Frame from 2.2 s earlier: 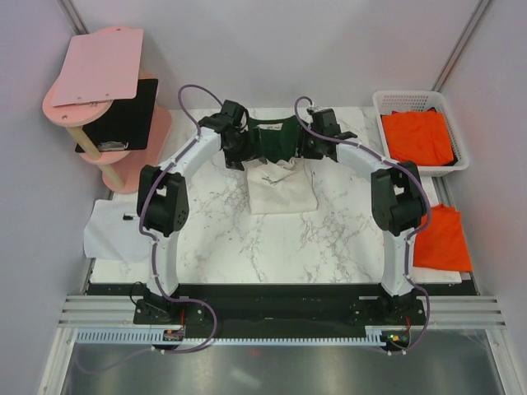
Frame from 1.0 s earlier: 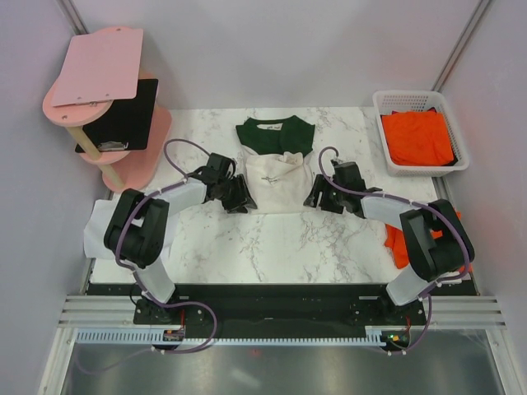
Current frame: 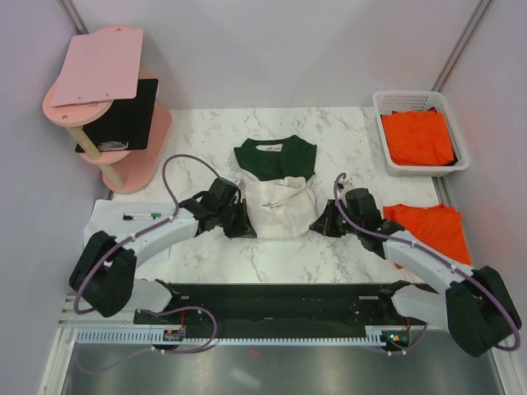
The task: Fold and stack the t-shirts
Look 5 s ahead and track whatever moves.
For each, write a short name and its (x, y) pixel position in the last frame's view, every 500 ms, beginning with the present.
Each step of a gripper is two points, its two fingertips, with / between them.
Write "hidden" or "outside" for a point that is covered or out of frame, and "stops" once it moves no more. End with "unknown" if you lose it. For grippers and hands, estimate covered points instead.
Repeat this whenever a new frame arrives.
white and green t-shirt: (278, 188) (278, 173) (278, 170) (277, 162) (277, 161) (277, 163) stops
robot's left gripper: (255, 234)/(255, 234) (252, 191)/(252, 191) (247, 153)/(247, 153) (247, 127)/(247, 127) (242, 151)/(257, 143) (253, 139)/(253, 139) (271, 161)/(271, 161) (261, 155)/(261, 155) (257, 151)/(257, 151) (255, 159)/(255, 159) (259, 156)/(259, 156)
robot's right gripper: (311, 227)/(311, 227) (310, 185)/(310, 185) (305, 150)/(305, 150) (302, 131)/(302, 131) (295, 146)/(314, 148) (306, 135)/(307, 135) (279, 155)/(279, 155) (258, 166)/(258, 166) (261, 189)/(261, 189) (264, 195)/(264, 195) (267, 169)/(267, 169)

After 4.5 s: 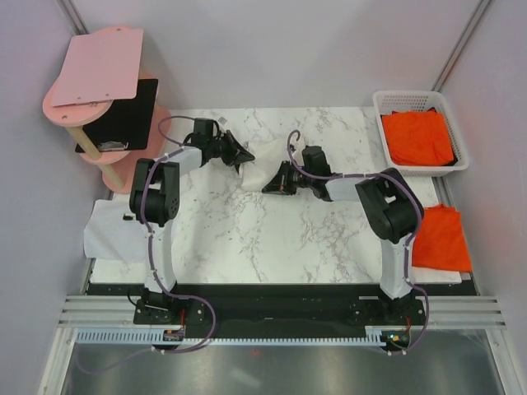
folded orange t-shirt: (427, 238) (427, 238) (427, 238) (427, 238) (427, 238) (427, 238) (427, 238) (427, 238) (428, 239) (388, 218) (344, 202)
robot's left gripper: (254, 158)/(254, 158) (261, 162)/(261, 162) (267, 185)/(267, 185) (267, 193)/(267, 193) (257, 174)/(265, 171) (257, 206)/(278, 202) (286, 219)/(306, 219) (287, 217)/(306, 216) (281, 211)/(301, 210) (245, 198)/(267, 193) (229, 187)/(251, 180)
robot's right gripper: (264, 191)/(264, 191) (270, 170)/(270, 170) (277, 175)/(277, 175) (279, 183)/(279, 183) (288, 170)/(290, 170) (323, 179)/(343, 185) (370, 197)/(398, 199) (385, 219)/(406, 216) (395, 223)/(395, 223) (352, 212)/(352, 212) (305, 196)/(305, 196)

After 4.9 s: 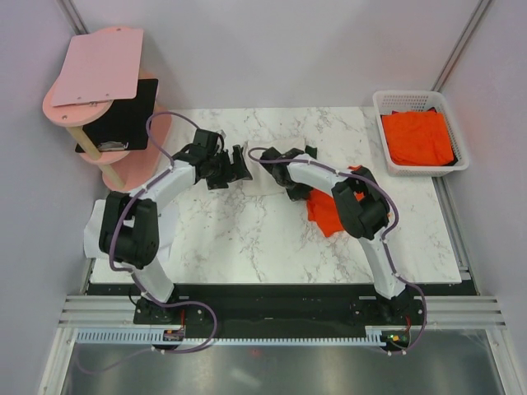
white and green t-shirt: (277, 166) (274, 164) (273, 164) (273, 164) (271, 164) (268, 164) (286, 176) (318, 193) (335, 199) (343, 202) (350, 204)
folded orange t-shirt: (344, 202) (339, 202) (338, 202) (338, 202) (338, 202) (338, 202) (338, 202) (347, 204) (355, 206) stops
robot's left gripper: (229, 186)/(251, 178) (236, 184)/(255, 176) (246, 177)/(246, 177) (247, 177)/(247, 177) (244, 177)/(246, 176) (206, 190)/(227, 177) (200, 198)/(221, 185) (200, 202)/(221, 189) (201, 205)/(222, 192) stops
robot's right gripper: (309, 198)/(309, 198) (287, 177)/(310, 174) (307, 158)/(325, 166) (296, 158)/(311, 168) (282, 166)/(282, 166) (271, 163)/(272, 163) (294, 156)/(294, 156) (331, 180)/(332, 180) (350, 193)/(351, 193) (349, 176)/(350, 176) (373, 195)/(374, 195)

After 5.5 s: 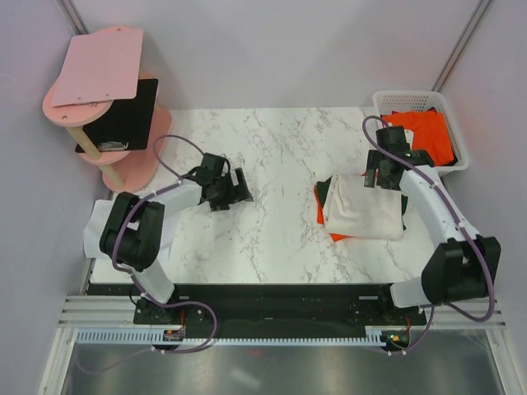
white and green t-shirt: (362, 207) (362, 207) (362, 207) (362, 207) (359, 206) (353, 206) (349, 206) (342, 207) stops
folded orange t-shirt: (357, 207) (357, 207) (357, 207) (357, 207) (355, 207) (346, 207) (342, 206) (336, 205) stops
robot's left gripper: (230, 207)/(252, 199) (280, 207)/(302, 205) (322, 177)/(341, 176) (333, 181)/(349, 180) (343, 178)/(343, 178) (325, 189)/(325, 189) (319, 182)/(319, 182) (303, 187)/(314, 187) (244, 177)/(270, 173) (213, 202)/(240, 196) (212, 207)/(238, 202)
robot's right gripper: (376, 186)/(406, 189) (365, 190)/(393, 193) (381, 191)/(408, 200) (382, 194)/(405, 205) (381, 200)/(381, 200) (378, 193)/(378, 193) (371, 191)/(371, 191) (352, 179)/(374, 184) (340, 168)/(340, 168) (297, 195)/(297, 195) (302, 201)/(302, 201)

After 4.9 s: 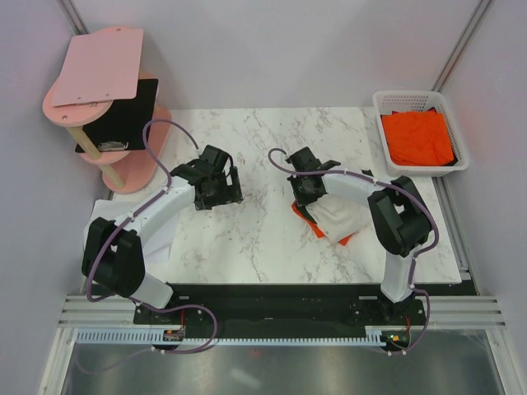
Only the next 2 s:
white and green t-shirt: (338, 207) (351, 201) (377, 204) (409, 212) (425, 220)
folded orange t-shirt: (335, 205) (349, 201) (373, 206) (401, 215) (414, 223)
robot's right gripper: (301, 204)/(301, 204) (319, 190)/(319, 190) (345, 192)/(345, 192) (372, 199)/(372, 199) (371, 194)/(386, 195)

